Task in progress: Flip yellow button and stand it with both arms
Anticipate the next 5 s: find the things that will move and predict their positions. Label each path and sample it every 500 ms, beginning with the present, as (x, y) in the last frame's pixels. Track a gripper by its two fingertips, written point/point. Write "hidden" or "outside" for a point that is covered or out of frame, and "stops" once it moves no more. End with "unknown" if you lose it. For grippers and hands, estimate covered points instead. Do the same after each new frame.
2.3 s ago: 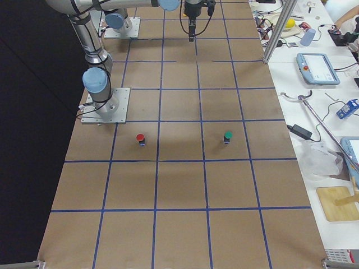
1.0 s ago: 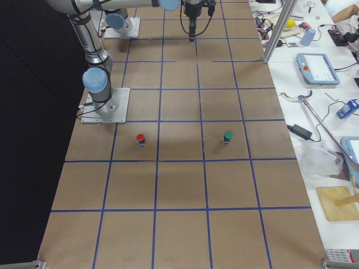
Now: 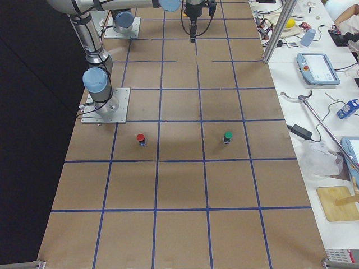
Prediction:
robot's left gripper: outside/(190, 1) outside/(189, 2) (185, 1)/(188, 7) (185, 2)/(187, 8) (185, 4)/(187, 8) (185, 4)/(187, 8) (184, 5)/(186, 9) (185, 6)/(186, 9) (184, 5)/(185, 7) outside/(188, 1) outside

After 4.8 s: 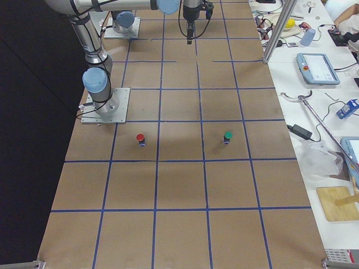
robot's left gripper: outside outside (194, 6)/(200, 2) (195, 11)/(201, 8) (192, 13)/(198, 9) (191, 9)/(197, 5) (188, 10)/(195, 6) (188, 9)/(195, 5) (189, 8)/(195, 4) (184, 6)/outside (182, 7)/(194, 2)
robot's right gripper: (190, 32)/(189, 44) (190, 32)/(190, 44) (196, 28)/(192, 42) (200, 17)/(192, 34) (202, 3)/(193, 20) (199, 4)/(193, 21) (196, 0)/(191, 17) (194, 4)/(192, 12) (194, 6)/(192, 13) (195, 8)/(193, 15) (199, 33)/(198, 40)

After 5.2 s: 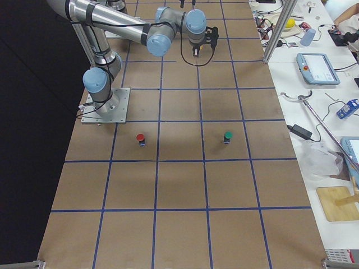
yellow push button: (196, 53) (190, 88) (185, 121) (182, 128) (179, 136) (177, 140) stops
robot's left gripper: (182, 8)/(193, 5) outside/(188, 0) outside outside outside stops
robot's right gripper: (197, 44)/(197, 51) (190, 82)/(192, 87) (183, 117)/(187, 122) (178, 136)/(183, 141) (177, 139)/(181, 143) (176, 132)/(187, 144) (182, 108)/(192, 121) (187, 63)/(194, 78) (188, 37)/(192, 50) (190, 31)/(190, 43) (191, 29)/(191, 41)

